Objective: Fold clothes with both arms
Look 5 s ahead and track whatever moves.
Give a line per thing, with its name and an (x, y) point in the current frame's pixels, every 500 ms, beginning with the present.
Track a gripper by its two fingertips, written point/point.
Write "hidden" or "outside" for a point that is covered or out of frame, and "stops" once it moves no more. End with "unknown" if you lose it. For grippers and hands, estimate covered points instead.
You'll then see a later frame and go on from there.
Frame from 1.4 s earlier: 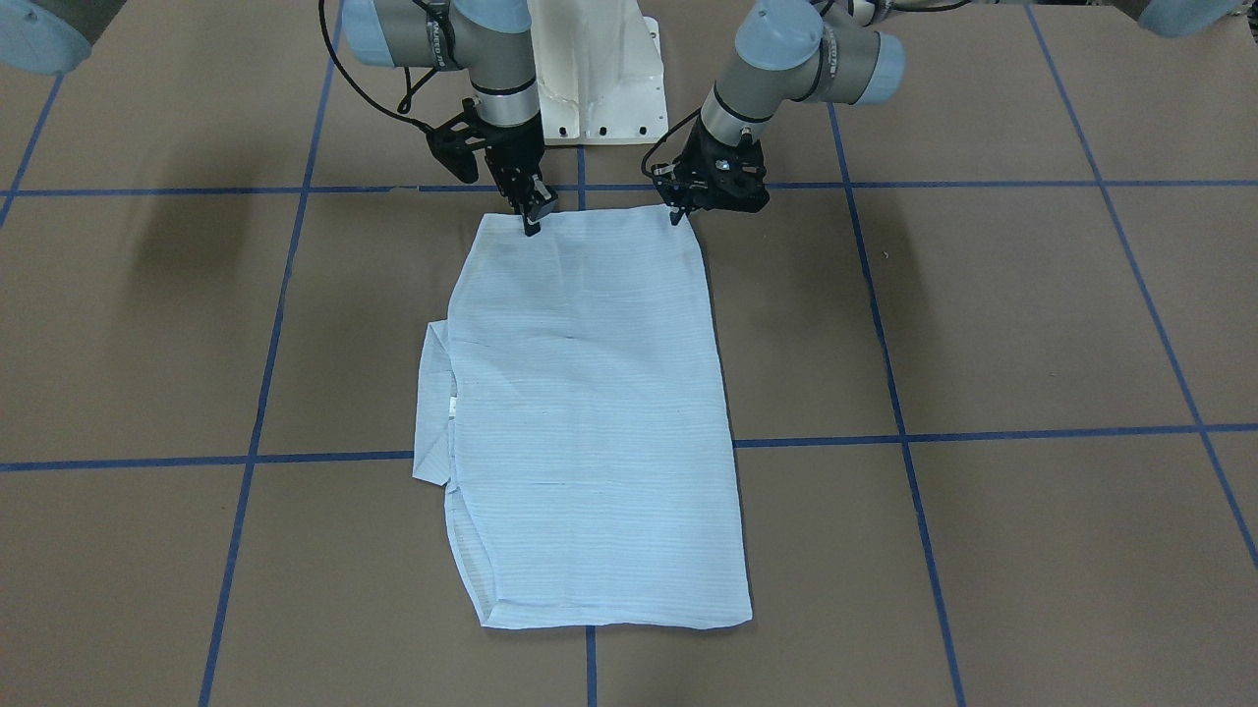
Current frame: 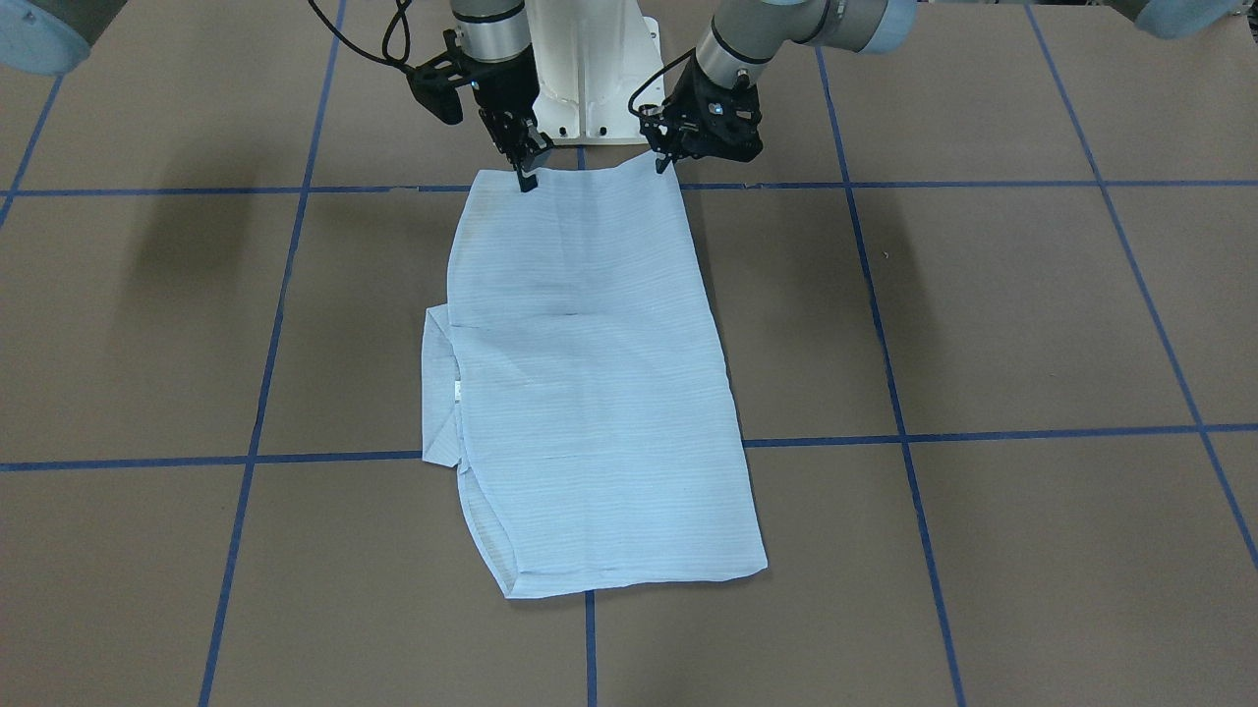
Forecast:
light blue shirt: (590, 387) (592, 341) (594, 315) (596, 340) (598, 364) (600, 380) stops
robot's left gripper: (662, 169)/(661, 169) (662, 89)/(661, 89) (674, 160)/(673, 160) (695, 287)/(694, 287) (702, 360)/(701, 360) (723, 404)/(722, 404) (731, 427)/(730, 427) (754, 423)/(701, 420) (767, 404)/(697, 397) (779, 405)/(710, 395) (878, 356)/(801, 337)
robot's right gripper: (527, 187)/(527, 186) (514, 115)/(514, 115) (521, 180)/(521, 180) (546, 310)/(545, 310) (555, 388)/(554, 388) (547, 414)/(546, 414) (548, 430)/(545, 428) (564, 443)/(524, 429) (556, 436)/(487, 415) (518, 443)/(444, 430) (299, 436)/(207, 443)

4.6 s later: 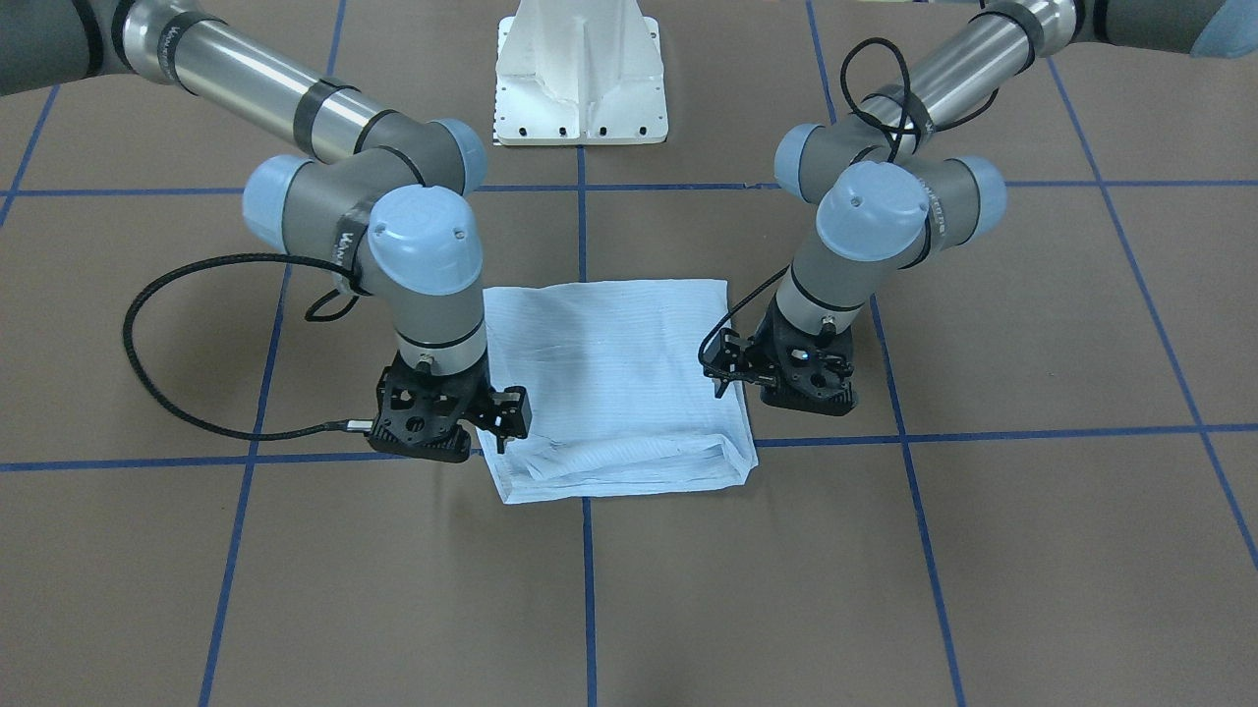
robot's left gripper: (791, 403)/(721, 392) (912, 342)/(833, 321) (1193, 293)/(1094, 267) outside/(1224, 220) outside outside/(1255, 166) stops
robot's right gripper: (497, 447)/(420, 435) (242, 424)/(146, 435) outside outside outside outside outside outside stops

